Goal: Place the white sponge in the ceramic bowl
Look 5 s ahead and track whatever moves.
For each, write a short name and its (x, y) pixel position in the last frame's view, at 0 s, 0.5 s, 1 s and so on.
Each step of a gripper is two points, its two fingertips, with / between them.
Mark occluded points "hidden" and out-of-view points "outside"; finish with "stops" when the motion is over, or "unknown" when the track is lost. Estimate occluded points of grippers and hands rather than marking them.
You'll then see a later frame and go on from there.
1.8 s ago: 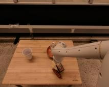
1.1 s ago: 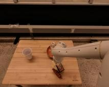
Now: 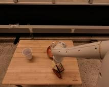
white sponge: (57, 69) (57, 69) (57, 69) (58, 69) (58, 68) (57, 67) (52, 65) (50, 64) (48, 64) (48, 65) (48, 66)
black and orange box: (60, 67) (60, 67) (60, 67) (60, 67) (61, 67) (60, 66) (55, 64) (53, 64) (51, 62) (49, 63) (49, 63)
robot's right gripper: (52, 67)/(61, 59) (52, 66)/(61, 58) (53, 65)/(61, 58) (54, 66)/(61, 60) (56, 65)/(59, 63) (57, 62)/(58, 62) (51, 63)/(53, 60) (48, 65)/(52, 57) (47, 65)/(52, 56) (47, 65)/(52, 56) (47, 66)/(52, 56)

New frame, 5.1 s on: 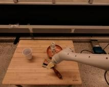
white sponge: (48, 66) (48, 66) (48, 66) (48, 66) (48, 66) (48, 66) (49, 66) (48, 66) (48, 66) (48, 65) (47, 62)
black and orange box: (49, 63) (49, 64) (50, 64) (50, 64) (50, 64) (50, 64) (50, 64) (50, 64) (50, 64) (50, 63) (49, 61)
robot's right gripper: (47, 67)/(52, 57) (43, 69)/(47, 58) (41, 69)/(44, 58) (41, 68)/(43, 57) (41, 68)/(42, 57) (41, 68)/(41, 57) (42, 67)/(42, 57) (44, 66)/(44, 58) (44, 62)/(44, 61) (44, 61)/(44, 60) (44, 57)/(44, 56)

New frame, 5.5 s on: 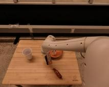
white sponge: (45, 60) (44, 60) (43, 59) (42, 59) (40, 58) (38, 56) (37, 56) (37, 56) (36, 53) (35, 49) (32, 45)
black and orange box: (48, 59) (47, 59) (46, 59) (45, 58) (43, 57) (41, 56) (40, 55) (40, 55) (39, 53) (40, 54) (44, 59)
robot's right gripper: (42, 54)/(42, 54) (41, 54)/(41, 54) (39, 54)/(40, 53) (39, 53)/(39, 53) (37, 52)/(37, 51) (35, 50)/(35, 50) (34, 50)/(34, 49) (34, 50)/(34, 49) (33, 49)/(33, 48) (33, 45)/(33, 45) (29, 41)/(29, 41)

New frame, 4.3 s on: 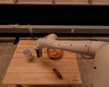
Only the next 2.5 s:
white sponge: (36, 51) (33, 47) (29, 45) (22, 48) (22, 51) (26, 51)
black and orange box: (39, 52) (43, 57) (45, 60) stops
robot's right gripper: (33, 47)/(33, 46) (32, 44)/(32, 43) (25, 40)/(25, 39) (17, 44)/(17, 43) (17, 47)/(17, 46) (19, 49)/(19, 45)

